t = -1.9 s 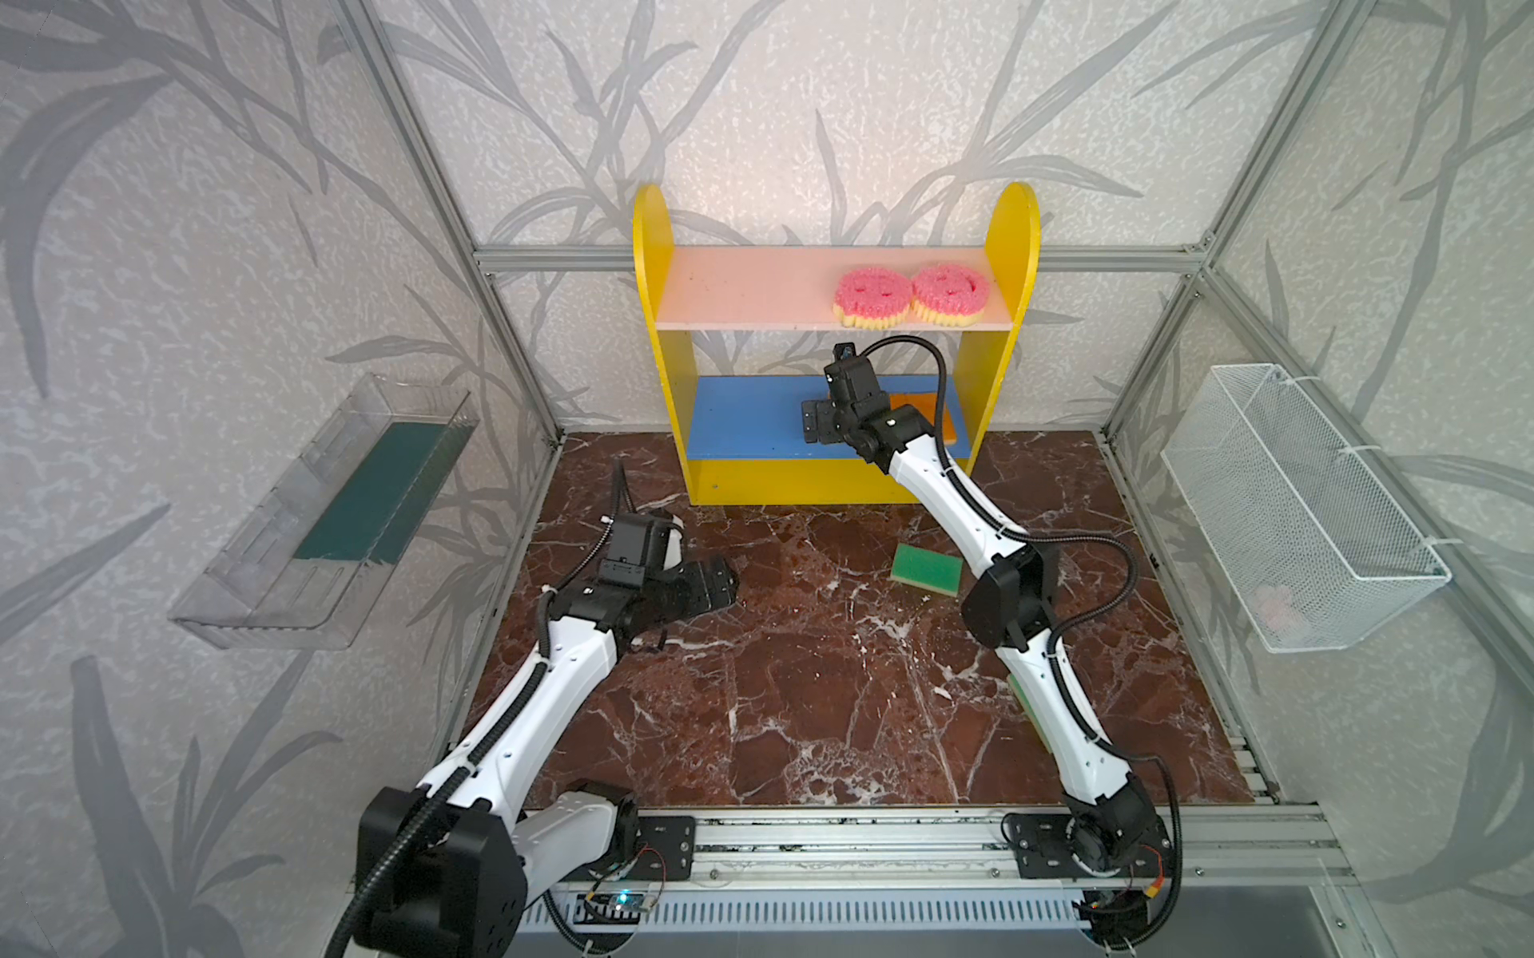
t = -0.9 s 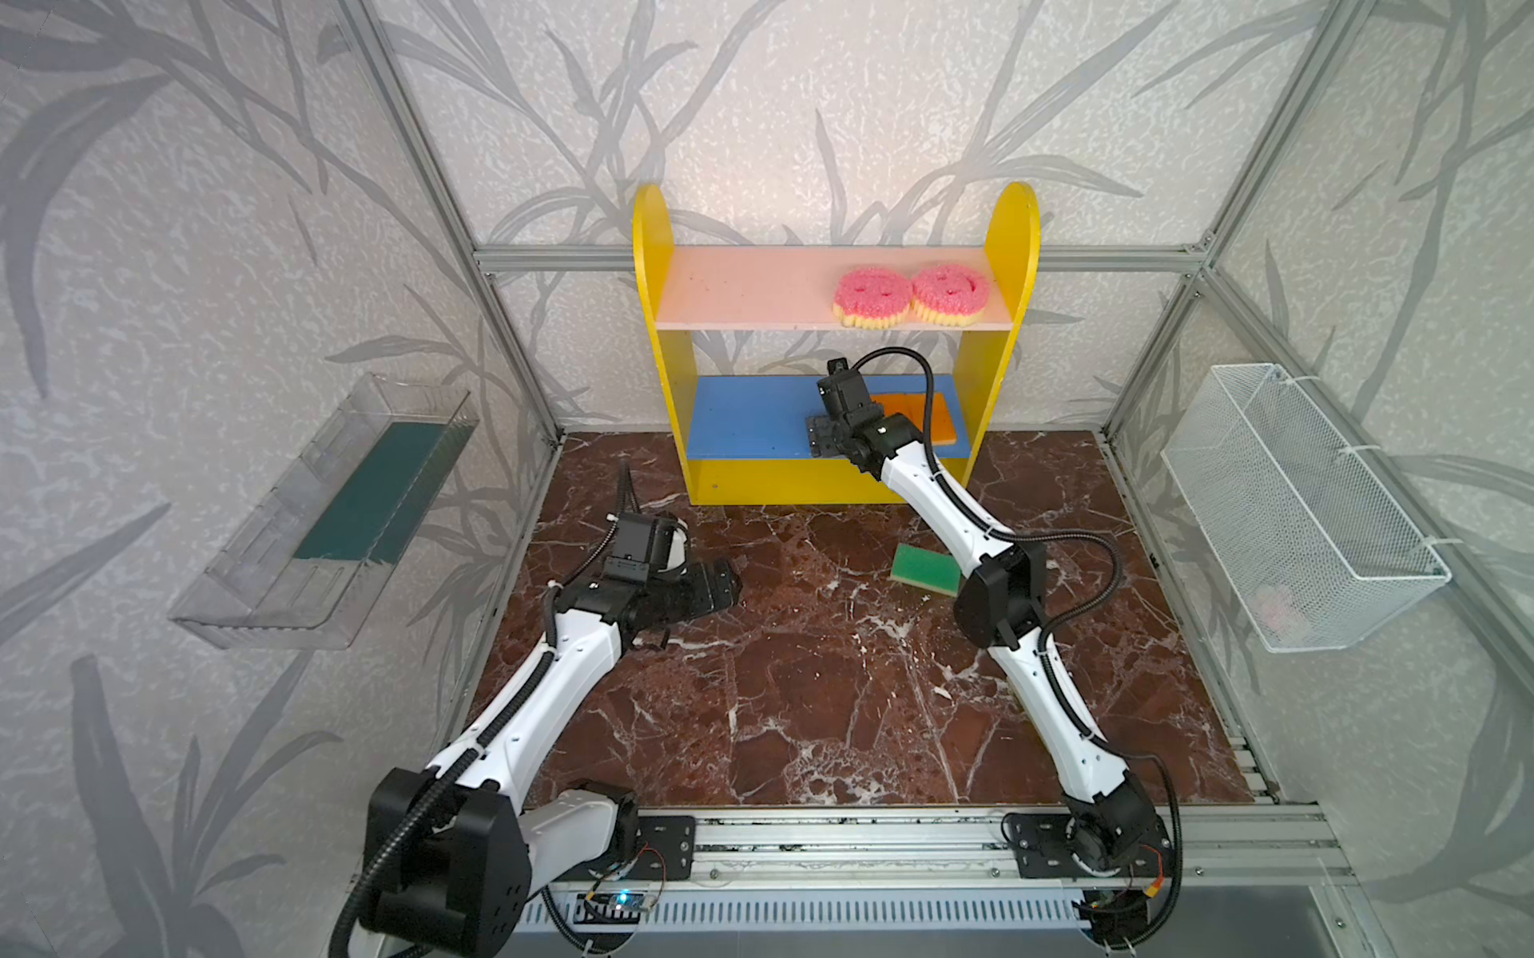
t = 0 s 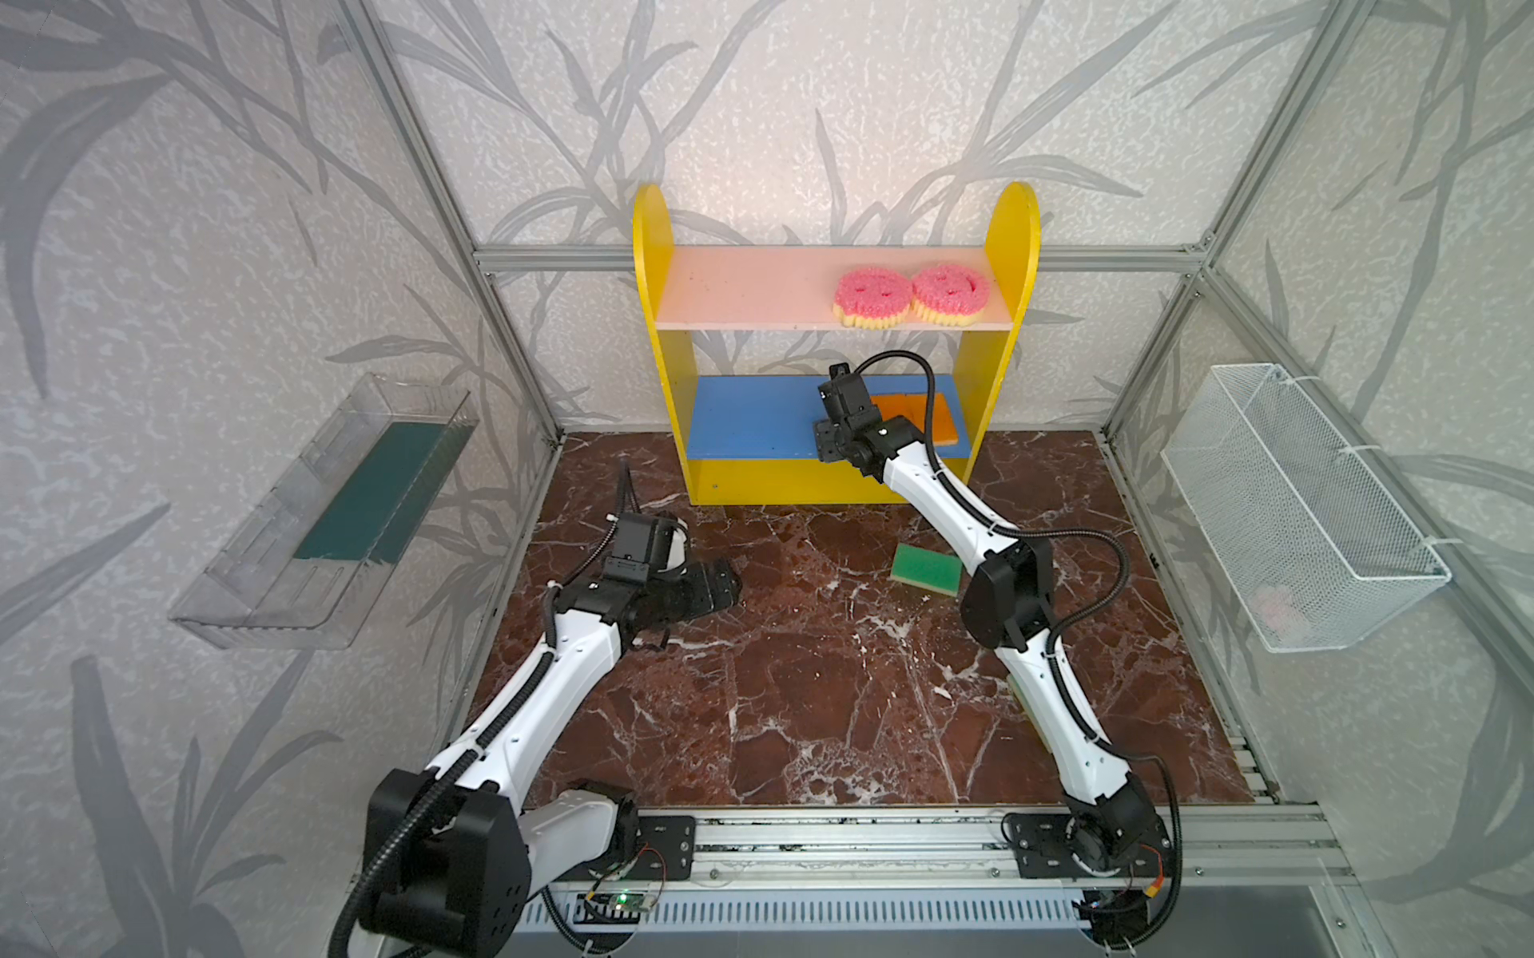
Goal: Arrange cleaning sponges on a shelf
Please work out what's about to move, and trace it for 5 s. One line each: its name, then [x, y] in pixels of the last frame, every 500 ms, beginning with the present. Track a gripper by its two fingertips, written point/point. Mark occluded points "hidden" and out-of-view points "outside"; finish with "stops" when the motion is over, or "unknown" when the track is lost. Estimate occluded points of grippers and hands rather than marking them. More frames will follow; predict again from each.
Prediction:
robot's left gripper: [690, 601]/[742, 584] [691, 599]/[743, 582] [691, 599]/[743, 582] [693, 600]/[747, 584] [751, 593]/[806, 590] [776, 600]/[828, 596] [770, 617]/[822, 611] [766, 626]/[818, 619] [759, 632]/[811, 625] stops
robot's right gripper: [825, 434]/[862, 426] [824, 434]/[873, 424] [822, 433]/[875, 421] [822, 426]/[878, 411] [903, 503]/[957, 497] [947, 546]/[981, 567] [944, 526]/[959, 537] [940, 549]/[958, 562] [920, 576]/[952, 592] [892, 584]/[944, 582] [905, 597]/[959, 590]

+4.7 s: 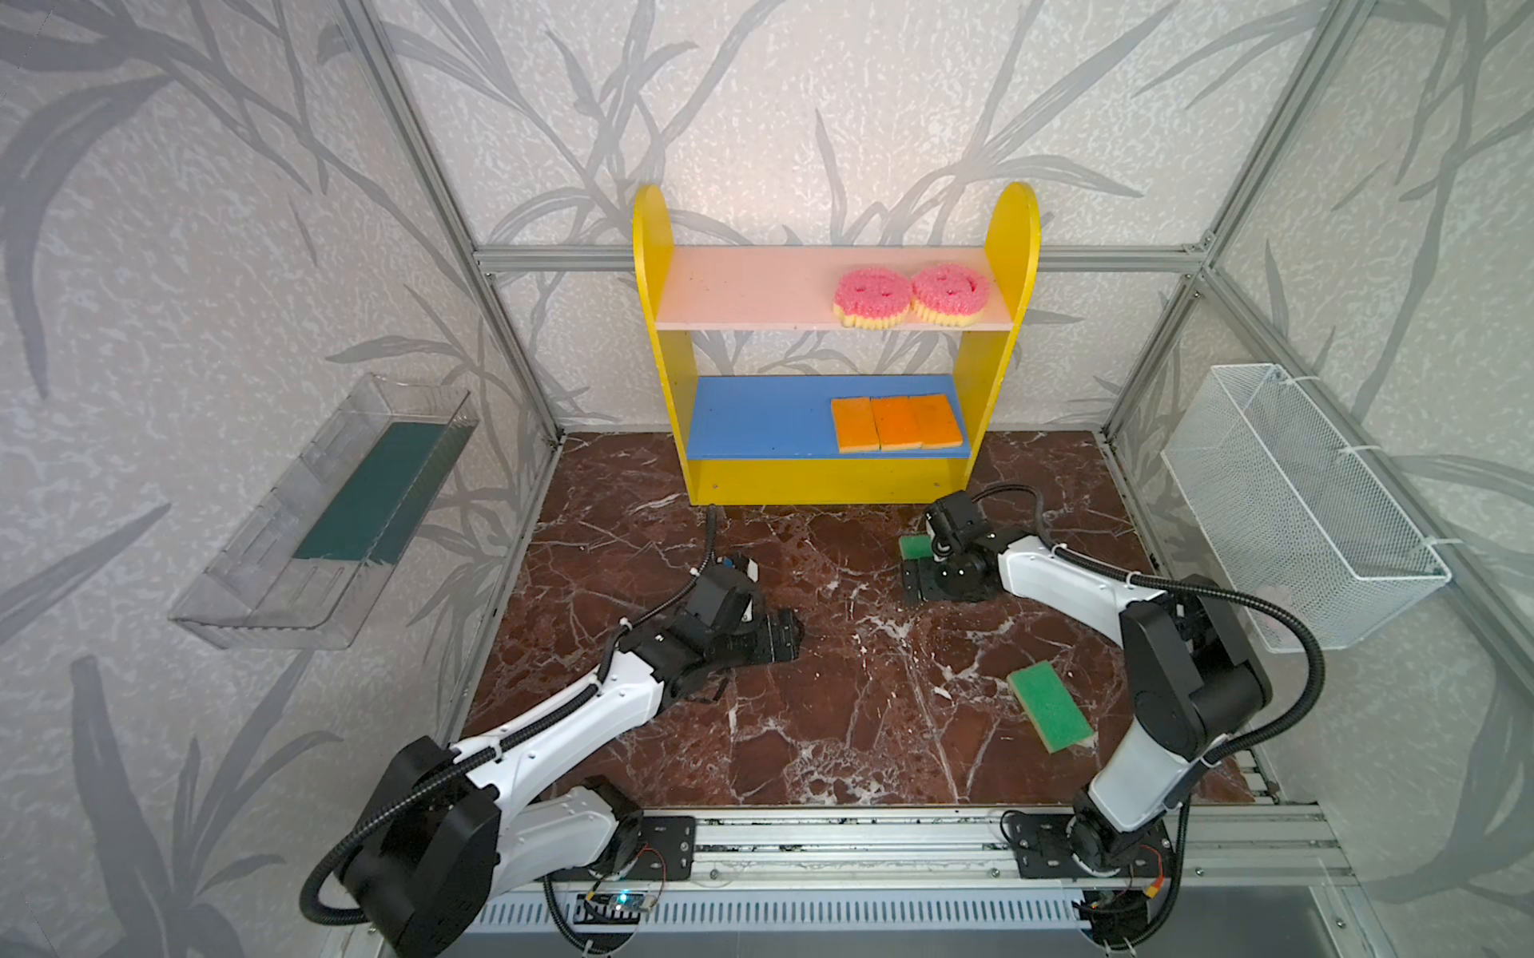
green sponge: [920, 565] [918, 563] [920, 563] [921, 560] [923, 540] [923, 505] [916, 484] stops
robot's left gripper: [751, 636]/[803, 630] [754, 639]/[805, 633] [753, 639]/[804, 632] [762, 617]/[814, 611] [760, 613]/[812, 607] [748, 601]/[802, 597] [745, 592]/[798, 584] [745, 593]/[798, 585] [748, 590]/[800, 583] [747, 587]/[799, 580] [734, 607]/[786, 598]
robot's right gripper: [906, 590]/[960, 587] [902, 600]/[956, 593] [907, 598]/[952, 592] [915, 596]/[945, 592] [915, 584]/[945, 580] [912, 542]/[944, 538] [903, 507]/[933, 504] [909, 501]/[939, 498] [904, 494]/[948, 490] [905, 511]/[951, 506] [930, 530]/[941, 532]

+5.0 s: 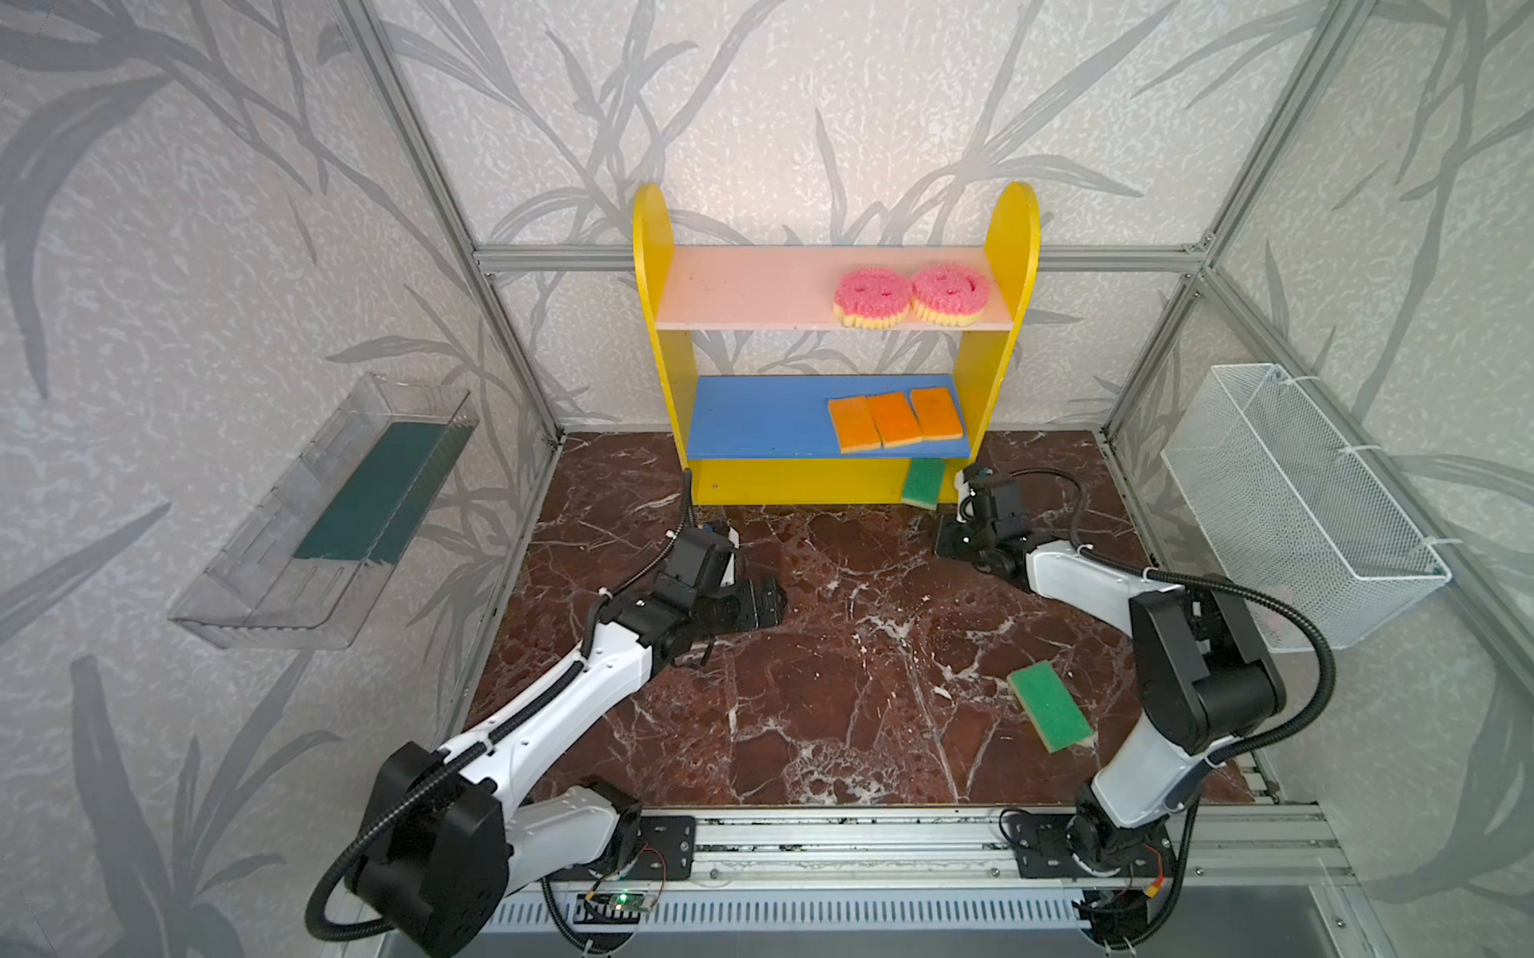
green sponge: [1050, 707] [1050, 707] [1050, 707] [1050, 707] [1050, 707] [1050, 707] [1050, 707] [1050, 707] [1049, 706] [1025, 686] [955, 629]
robot's left gripper: [734, 607]/[786, 598] [730, 613]/[782, 604] [729, 613]/[782, 603] [729, 613]/[780, 602] [727, 614]/[778, 603] [728, 615]/[779, 603] [729, 604]/[782, 592] [755, 627]/[809, 621] [759, 662]/[811, 659] stops
robot's right gripper: [930, 530]/[941, 532] [920, 528]/[921, 529] [913, 517]/[914, 518] [912, 515]/[913, 516] [919, 507]/[920, 508] [931, 503]/[932, 504] [939, 494]/[951, 511] [966, 525]/[1002, 550] [1004, 641]/[1051, 670] [982, 659]/[1029, 686] [898, 586]/[940, 605]

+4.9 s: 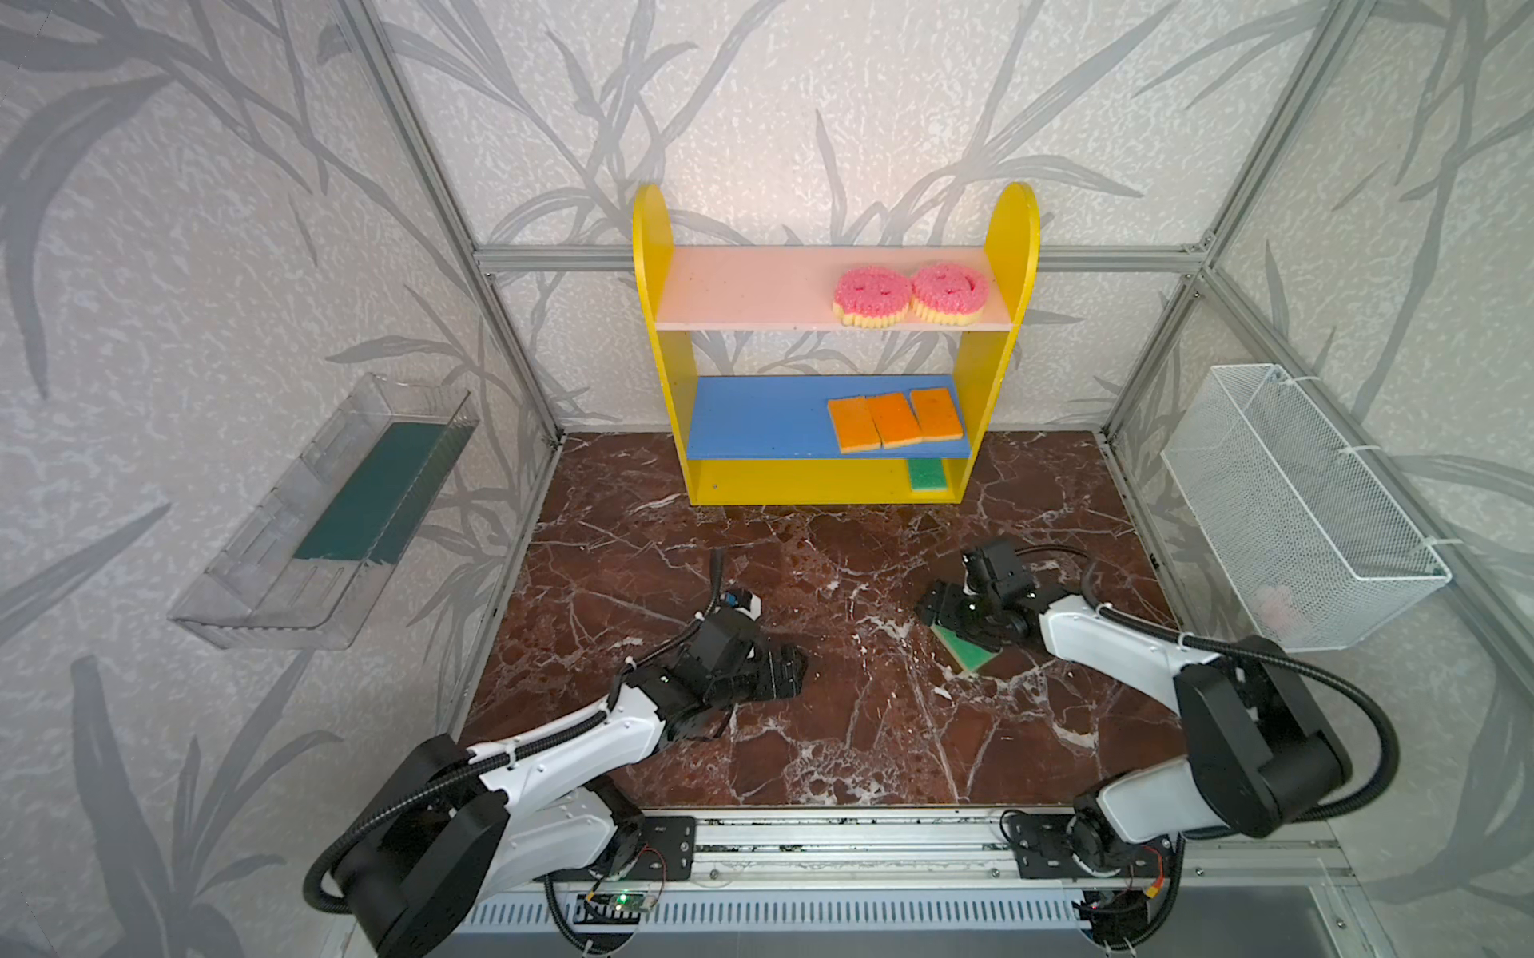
green sponge: [964, 637] [932, 606] [932, 604] [928, 601] [918, 604] stops
robot's right gripper: [918, 608]/[962, 628] [881, 553]/[925, 567] [919, 602]/[972, 595] [920, 618]/[970, 612] [899, 649]/[951, 631] [892, 648]/[946, 632] [890, 644]/[943, 638] [899, 641]/[935, 639] [915, 647]/[946, 644] [897, 653]/[951, 646] [873, 640]/[928, 641]

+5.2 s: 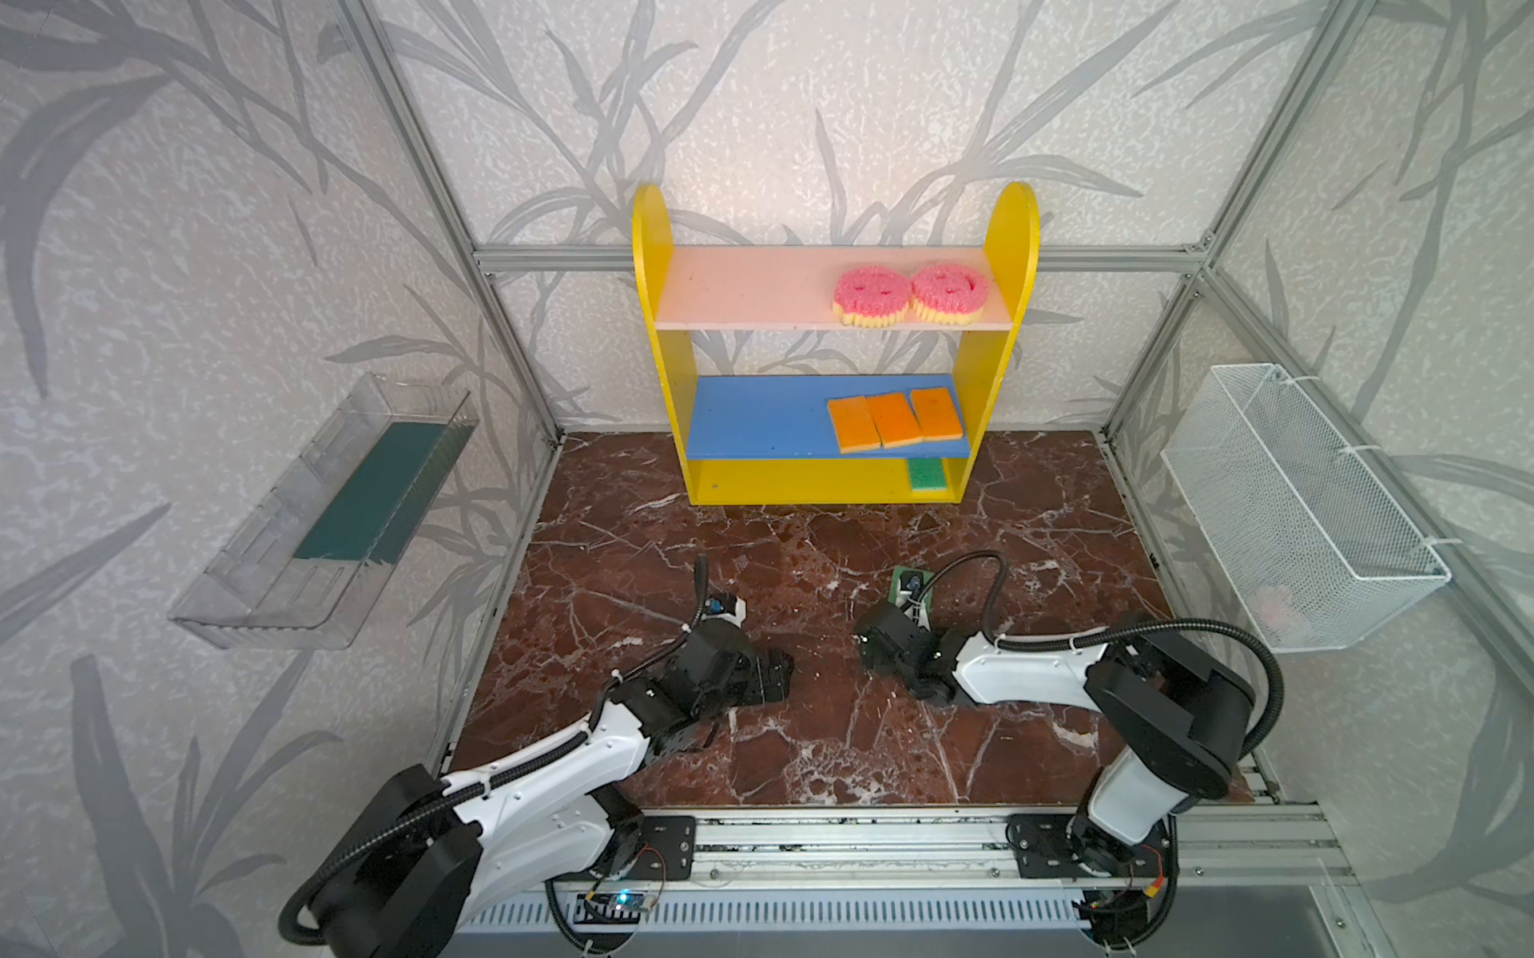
green sponge: [908, 601] [908, 600] [908, 598] [909, 596] [910, 588] [906, 552] [900, 502] stops
robot's right gripper: [871, 635]/[925, 639] [874, 626]/[929, 634] [886, 625]/[925, 632] [889, 627]/[924, 631] [894, 625]/[932, 624] [898, 590]/[934, 584] [885, 526]/[919, 522] [874, 505]/[907, 501] [870, 499]/[917, 494] [875, 510]/[925, 505] [937, 526]/[943, 528]

